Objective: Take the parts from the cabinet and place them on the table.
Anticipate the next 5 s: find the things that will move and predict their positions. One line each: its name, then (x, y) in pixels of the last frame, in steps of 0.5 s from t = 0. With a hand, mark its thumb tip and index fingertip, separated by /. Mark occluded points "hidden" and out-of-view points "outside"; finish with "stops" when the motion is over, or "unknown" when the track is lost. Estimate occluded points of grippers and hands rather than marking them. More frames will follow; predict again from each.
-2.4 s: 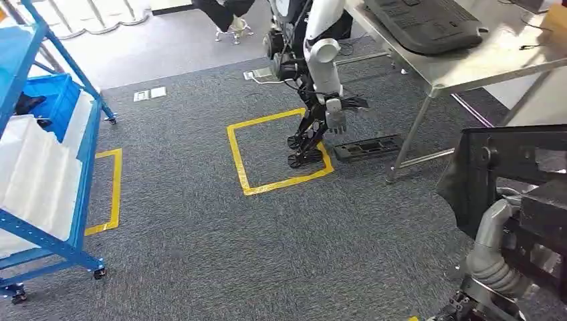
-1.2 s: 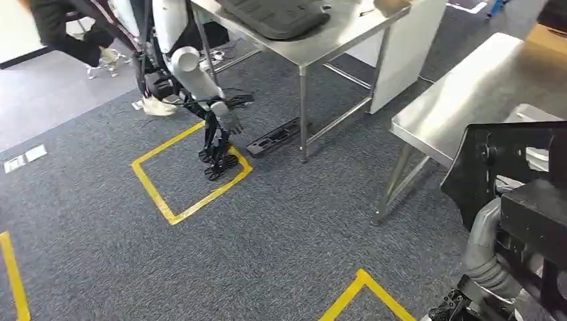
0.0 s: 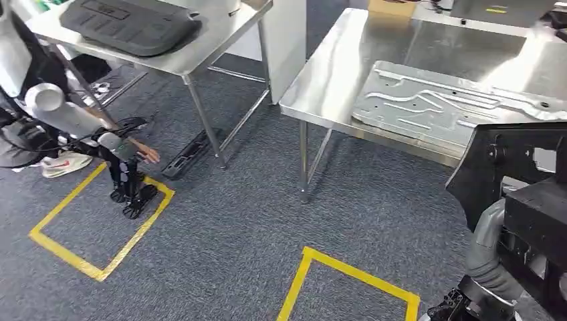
black plastic bracket: (191, 154) (157, 160) (103, 164) (40, 160) hidden hidden hidden hidden hidden hidden hidden
large dark gray cover panel: (129, 23) (74, 31) (46, 48) (43, 44) (35, 56) (35, 57) (31, 65) (26, 75) (16, 93) (13, 100) (6, 112)
right robot hand: (509, 202)/(523, 185) (510, 203)/(524, 185) (510, 201)/(524, 184) (504, 205)/(518, 188) (498, 202)/(514, 184) (498, 202)/(514, 184) (499, 203)/(515, 185) (499, 204)/(515, 186) (504, 205)/(518, 188) (505, 206)/(519, 188) (510, 207)/(524, 190)
second robot's right hand: (136, 149)/(144, 159) (103, 166)/(110, 174) (74, 182)/(81, 190) (70, 180)/(78, 188) (59, 190)/(70, 196) (58, 194)/(69, 201) (50, 209)/(61, 215) (40, 226)/(51, 232) (23, 249)/(35, 256) outside outside
helper's hand: (149, 160)/(159, 160) (131, 178)/(142, 176) (71, 176)/(80, 172) outside outside outside outside outside outside outside outside

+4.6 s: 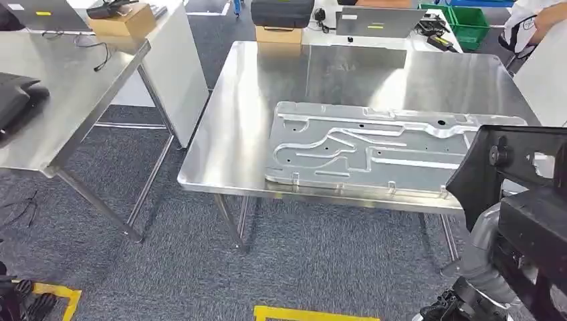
black plastic bracket: (520, 202) (523, 204) (522, 200) (519, 188) (493, 115) (443, 124) (395, 170) (373, 180) (369, 170) (368, 157) (381, 144)
large dark gray cover panel: (12, 101) (5, 112) (2, 115) hidden hidden hidden hidden hidden hidden hidden hidden
right robot hand: (505, 206)/(519, 188) (510, 207)/(524, 190) (506, 205)/(523, 187) (483, 199)/(514, 177) (498, 186)/(535, 177) (512, 172)/(551, 150) (493, 180)/(528, 158) (475, 184)/(502, 169) (466, 182)/(485, 168) (459, 180)/(470, 164) (455, 172)/(466, 158)
seated person's hand: outside outside outside outside (346, 1)/(352, 2) (330, 4)/(326, 10) (317, 27)/(312, 33) (312, 35)/(304, 41) (314, 36)/(306, 42) (317, 36)/(310, 42) (330, 33)/(325, 39)

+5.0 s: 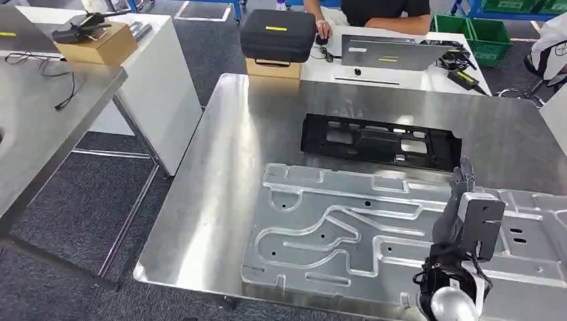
black plastic bracket: (381, 144) (410, 130) (453, 135) (499, 144) (531, 161) (554, 181) hidden hidden hidden hidden hidden
large dark gray cover panel: hidden (21, 98) (63, 76) (116, 48) (173, 32) (232, 23) (294, 19) (358, 17) (437, 17) (542, 22) hidden
right robot hand: (455, 172)/(466, 158) (449, 169)/(460, 152) (447, 168)/(458, 150) (445, 167)/(457, 149) (447, 167)/(458, 150) (450, 168)/(461, 151) (449, 168)/(460, 150) (444, 168)/(457, 146) (437, 167)/(451, 143) (428, 162)/(441, 137) (422, 158)/(435, 134)
second robot's right hand: outside (23, 270)/(28, 286) (62, 238)/(68, 251) (111, 197)/(117, 208) (156, 168)/(160, 178) (196, 147)/(199, 158) (237, 132)/(239, 144) (279, 122)/(279, 135) (320, 115)/(320, 129) (362, 120)/(362, 135) (402, 126)/(398, 142)
seated person's hand: (330, 33)/(325, 39) (366, 23)/(362, 30) (424, 28)/(419, 35) (488, 36)/(482, 43) outside outside outside outside outside outside outside

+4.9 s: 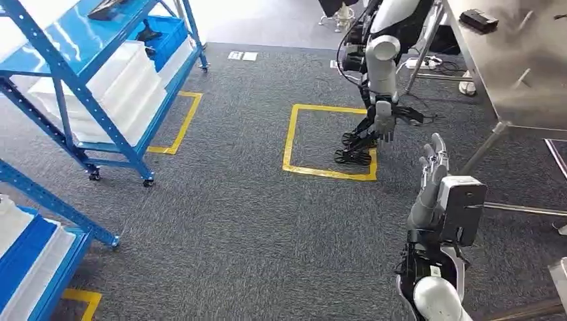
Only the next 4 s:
right robot hand: (423, 158)/(436, 134) (418, 158)/(431, 134) (412, 155)/(423, 130) (401, 153)/(409, 129) (377, 165)/(382, 145) (343, 197)/(350, 178) (310, 229)/(317, 211) (326, 285)/(332, 271) (335, 318)/(341, 308)
second robot's right hand: (394, 125)/(392, 141) (431, 129)/(423, 145) (479, 149)/(469, 164) (530, 172)/(517, 188) (562, 189)/(547, 205) outside outside outside outside

